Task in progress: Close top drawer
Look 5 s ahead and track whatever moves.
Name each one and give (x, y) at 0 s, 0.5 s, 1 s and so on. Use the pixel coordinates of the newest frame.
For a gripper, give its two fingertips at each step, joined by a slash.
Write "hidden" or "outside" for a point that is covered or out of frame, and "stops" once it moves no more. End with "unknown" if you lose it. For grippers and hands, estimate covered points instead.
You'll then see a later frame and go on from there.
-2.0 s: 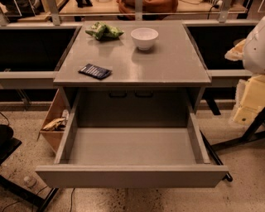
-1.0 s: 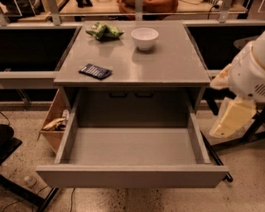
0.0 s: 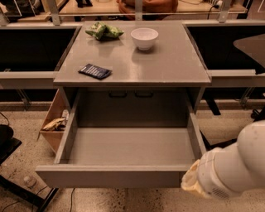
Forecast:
grey top drawer: (132, 139) (132, 139) (132, 139) (132, 136) (132, 132) (132, 129) (133, 122) (132, 117) (132, 112) (132, 107) (132, 103)
robot gripper with yellow fingers: (183, 181)/(182, 187) (173, 199)/(172, 205) (166, 197)/(165, 202) (165, 185)/(164, 190) (163, 179)/(162, 183) (163, 176)/(162, 181) (162, 169)/(161, 174) (162, 160)/(160, 164) (161, 151)/(160, 155) (161, 143)/(160, 146) (161, 135)/(160, 139)

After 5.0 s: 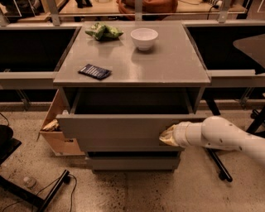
grey top drawer: (132, 103) (131, 98) (132, 96) (132, 96) (132, 96) (132, 95) (132, 93) stops
robot gripper with yellow fingers: (161, 135)/(160, 139) (161, 129)/(160, 133) (161, 124)/(160, 128) (161, 124)/(160, 128) (161, 123)/(159, 131) (163, 120)/(158, 138) (165, 117)/(158, 148) (163, 121)/(159, 140) (162, 125)/(160, 133) (170, 129)/(169, 133) (185, 140)/(184, 145)

